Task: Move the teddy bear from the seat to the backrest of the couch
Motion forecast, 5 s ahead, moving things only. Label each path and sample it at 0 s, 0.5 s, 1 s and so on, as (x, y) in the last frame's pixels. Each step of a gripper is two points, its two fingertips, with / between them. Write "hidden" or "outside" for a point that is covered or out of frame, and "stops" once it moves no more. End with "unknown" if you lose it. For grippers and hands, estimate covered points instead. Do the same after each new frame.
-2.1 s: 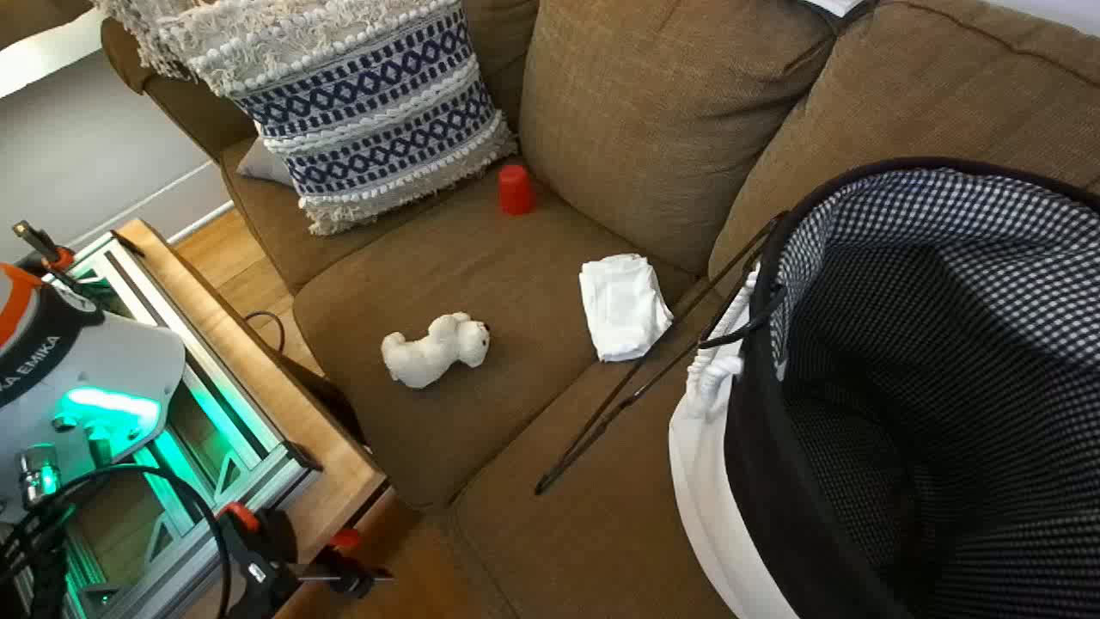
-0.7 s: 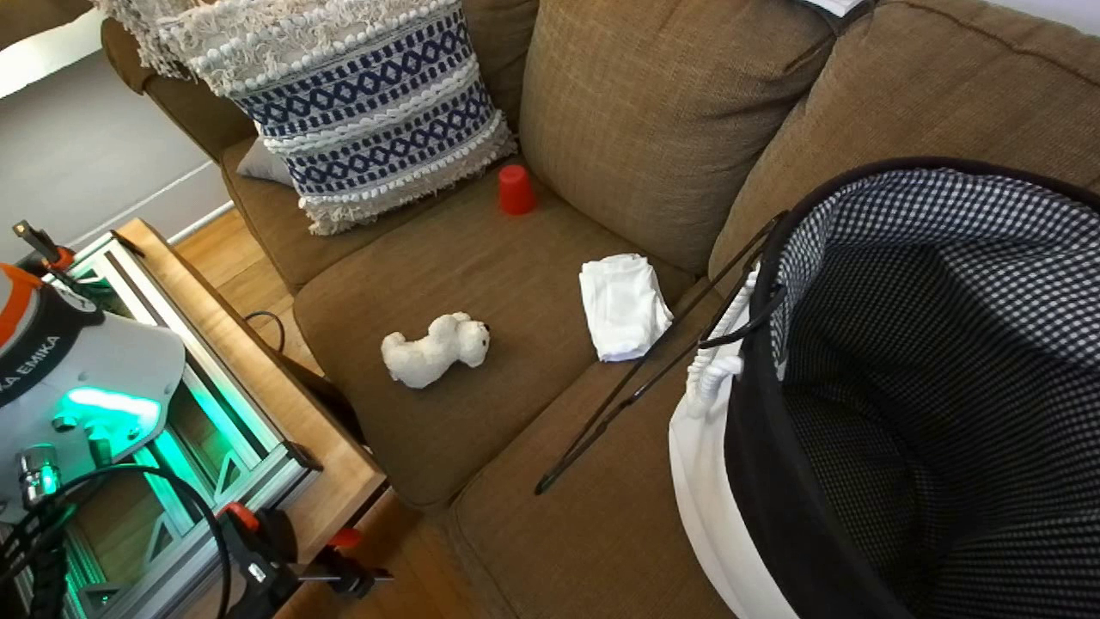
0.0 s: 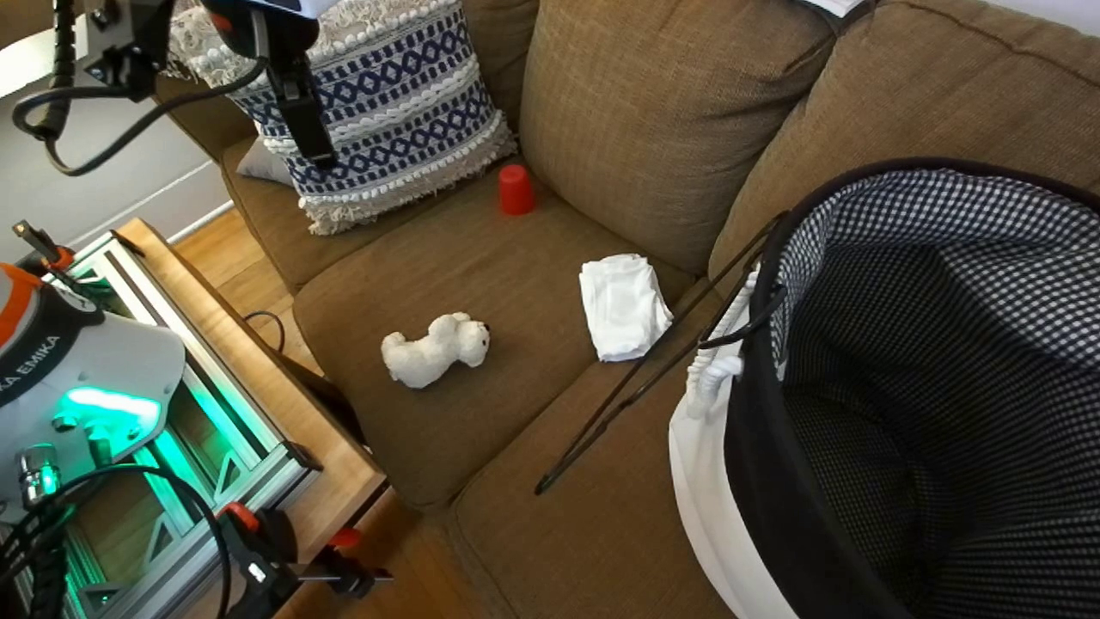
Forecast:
gripper: (330, 166)/(313, 108) (325, 176)/(311, 121) (369, 268)/(369, 220) (417, 329)/(417, 289) (466, 363)/(460, 330) (483, 349)/(478, 333) (486, 326)/(472, 299) (470, 343)/(457, 307) (464, 357)/(455, 322) (463, 350)/(459, 334) (461, 340)/(460, 333)

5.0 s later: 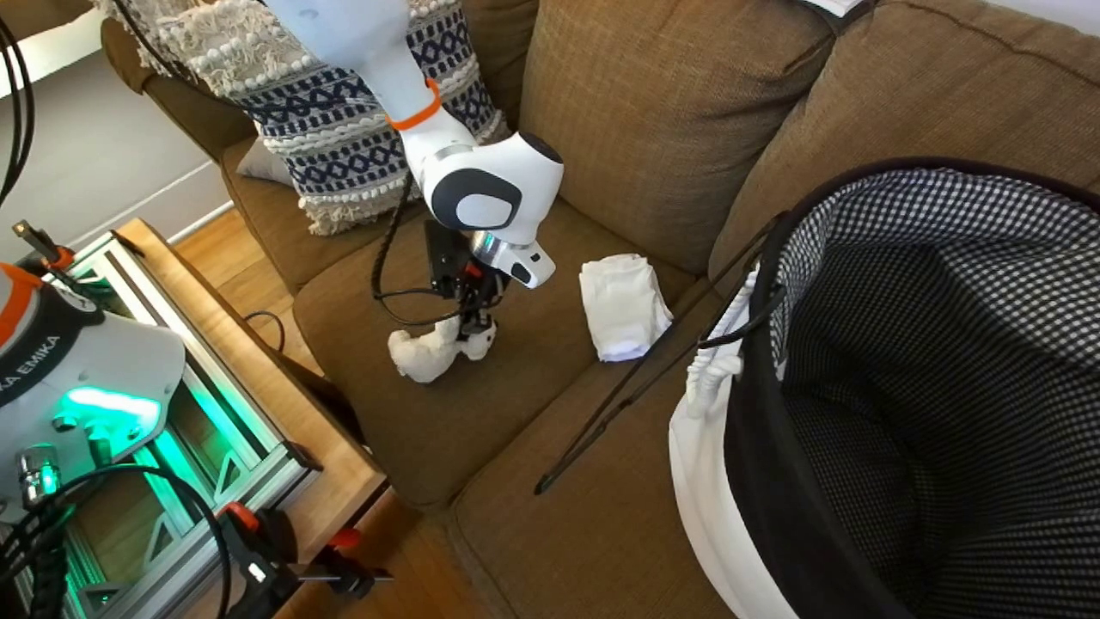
white teddy bear: (442, 347) (480, 278) (503, 200) (519, 144) (574, 16) (603, 2) hidden hidden hidden hidden hidden
gripper: (461, 340)/(460, 333) (500, 272)/(498, 265) (512, 185)/(511, 176) (532, 135)/(531, 126) outside outside outside outside outside outside outside

